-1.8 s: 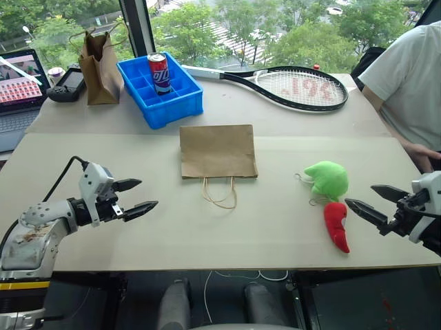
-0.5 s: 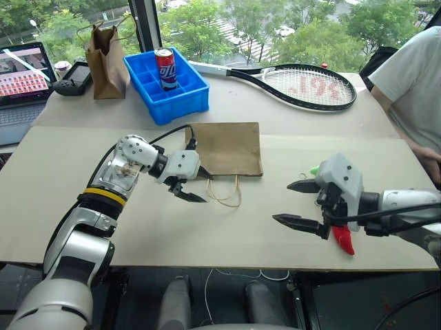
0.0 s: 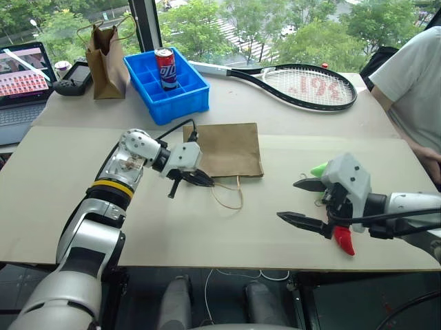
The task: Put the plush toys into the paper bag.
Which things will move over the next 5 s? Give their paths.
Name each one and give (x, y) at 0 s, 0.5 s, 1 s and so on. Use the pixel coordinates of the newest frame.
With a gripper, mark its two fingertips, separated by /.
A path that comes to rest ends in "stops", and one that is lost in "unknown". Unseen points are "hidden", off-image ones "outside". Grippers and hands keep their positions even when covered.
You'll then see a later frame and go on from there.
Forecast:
brown paper bag: (223, 150) (234, 154) (235, 157) (236, 151) (234, 149) (233, 154) (235, 154) (237, 152) (237, 152) (239, 157) (242, 153)
green plush toy: (334, 180) (334, 180) (334, 180) (334, 180) (334, 180) (334, 180) (334, 180) (334, 181) (314, 148) (265, 171) (244, 165)
left gripper: (214, 182)/(214, 186) (234, 155)/(234, 159) (240, 148)/(241, 152) (248, 100)/(249, 104) (251, 78)/(252, 81) (250, 103)/(251, 106) (254, 110)/(256, 113) (259, 127)/(260, 129) (266, 113)/(267, 116) (272, 101)/(274, 103) (272, 102)/(274, 104)
right gripper: (293, 184)/(276, 214) (265, 192)/(249, 208) (251, 172)/(245, 177) (244, 168)/(241, 171) (243, 170)/(238, 174) (267, 154)/(255, 160) (340, 123)/(311, 131) (348, 158)/(329, 168) (327, 136)/(315, 141) (267, 157)/(259, 162) (244, 154)/(235, 158)

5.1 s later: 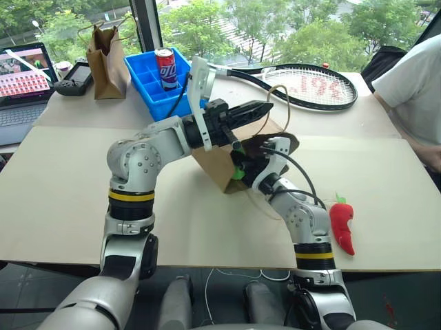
brown paper bag: (243, 151) (241, 157) (243, 157) (244, 157) (246, 158) (242, 155) (237, 152) (229, 157) (226, 160) stops
red chili plush toy: (341, 226) (338, 223) hidden hidden (346, 203) (284, 181) (250, 166) hidden hidden hidden hidden
left gripper: (272, 103)/(274, 105) (272, 106)/(274, 108) (273, 125)/(274, 128) (274, 126)/(276, 129) (276, 128)/(277, 130) (279, 125)/(280, 127) stops
right gripper: (241, 151)/(232, 155) (247, 146)/(239, 155) (276, 159)/(258, 167) (310, 179)/(297, 187) (345, 200)/(335, 207) (285, 178)/(277, 184) (245, 160)/(239, 165) (241, 158)/(237, 163) (254, 160)/(252, 162) (292, 183)/(290, 185) (283, 172)/(280, 174)

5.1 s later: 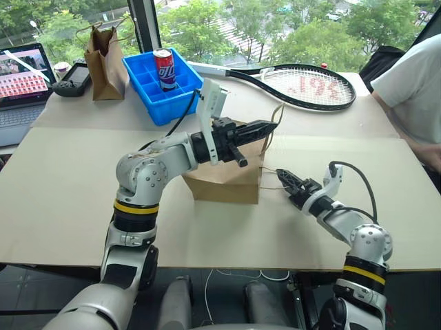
brown paper bag: (227, 163) (228, 156) (241, 162) (243, 164) (247, 164) (245, 162) (247, 163) (245, 163) (240, 164) (239, 164) (248, 164)
left gripper: (277, 122)/(278, 125) (248, 94)/(251, 97) (233, 98)/(237, 103) (215, 114)/(231, 129) (183, 138)/(191, 165) (196, 132)/(206, 159) (184, 128)/(194, 153) (203, 139)/(209, 164) (206, 152)/(211, 176) (216, 152)/(223, 164) (220, 151)/(224, 154)
right gripper: (278, 168)/(276, 171) (285, 120)/(282, 123) (255, 120)/(252, 122) (265, 129)/(262, 131) (289, 175)/(280, 185) (233, 179)/(230, 182) (229, 175)/(227, 178) (230, 171)/(228, 174) (231, 164)/(228, 167) (226, 163)/(223, 165) (273, 182)/(271, 184)

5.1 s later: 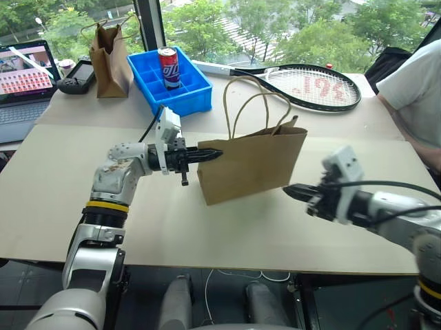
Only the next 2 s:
brown paper bag: (250, 164) (253, 186) (249, 204) stops
left gripper: (220, 151)/(223, 153) (217, 162)/(221, 174) (202, 167)/(207, 189) (154, 145)/(159, 167) (119, 166)/(136, 186)
right gripper: (285, 186)/(283, 189) (328, 193)/(326, 195) (348, 189)/(345, 191) (346, 184)/(340, 190) (356, 184)/(337, 204)

